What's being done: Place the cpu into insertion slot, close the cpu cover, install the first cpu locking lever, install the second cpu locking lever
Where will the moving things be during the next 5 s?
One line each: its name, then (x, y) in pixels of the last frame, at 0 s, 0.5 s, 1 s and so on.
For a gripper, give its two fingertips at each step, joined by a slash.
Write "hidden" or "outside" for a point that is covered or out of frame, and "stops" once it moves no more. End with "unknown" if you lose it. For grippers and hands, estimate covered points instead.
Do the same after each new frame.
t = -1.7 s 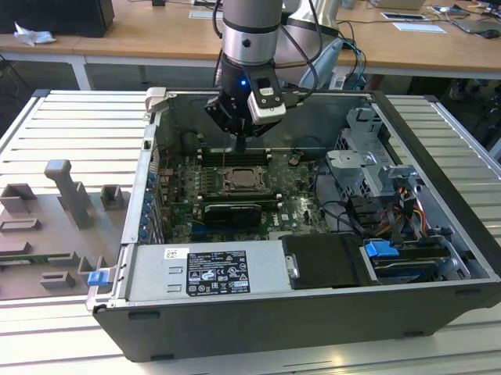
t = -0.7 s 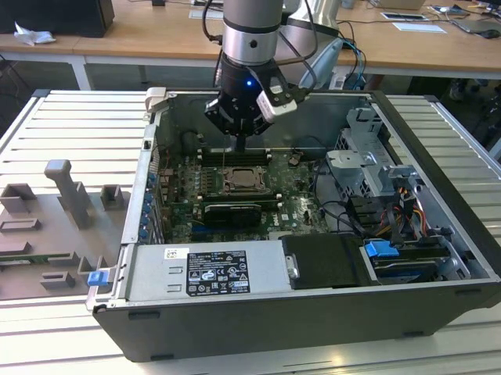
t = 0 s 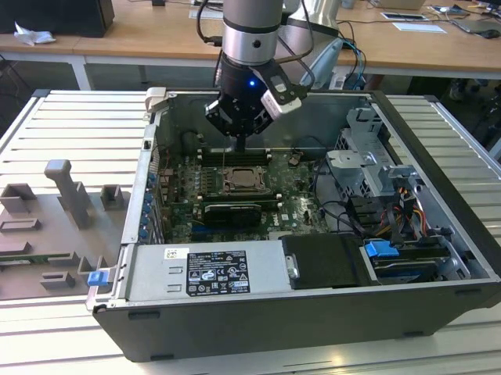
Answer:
first metal CPU locking lever: (224, 155) (224, 155) (224, 155) (224, 155) (224, 155) (224, 155) (224, 155) (224, 155) (224, 155) (235, 159) (239, 161)
gripper: (239, 152)/(239, 152) (228, 152)/(227, 152) (218, 153)/(218, 153) (215, 153)/(215, 153) (214, 153)/(213, 153) (214, 151)/(213, 151) (214, 150)/(213, 150) (215, 150)/(215, 150) (219, 150)/(218, 150) (225, 150)/(225, 150) (234, 152)/(233, 152)

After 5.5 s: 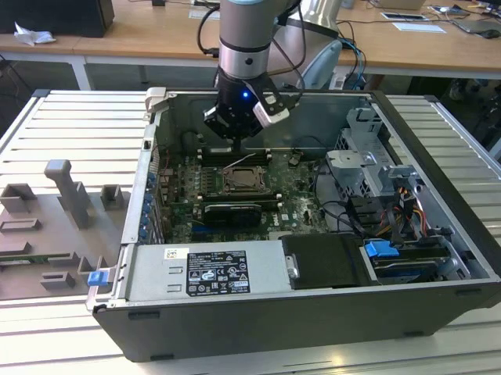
gripper: (236, 152)/(235, 152) (239, 155)/(238, 155) (241, 156)/(241, 156) (243, 156)/(243, 156) (245, 158)/(245, 158) (247, 158)/(247, 158) (250, 158)/(249, 158) (249, 160)/(249, 160) (249, 161)/(249, 161) (249, 164)/(249, 164) (249, 165)/(249, 165)

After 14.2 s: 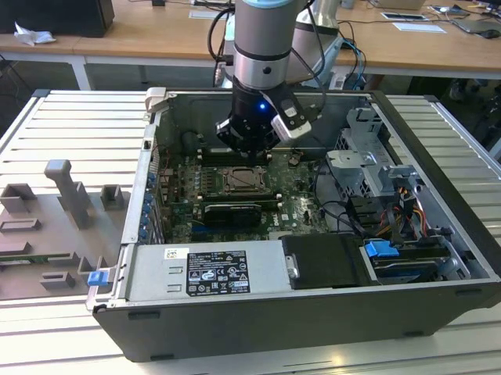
gripper: (251, 166)/(250, 166) (251, 169)/(251, 169) (250, 171)/(250, 171) (250, 176)/(250, 176) (242, 180)/(242, 180) (237, 183)/(237, 183) (237, 184)/(237, 184) (237, 184)/(237, 184) (236, 188)/(236, 188) (235, 190)/(235, 190) (232, 191)/(232, 191)

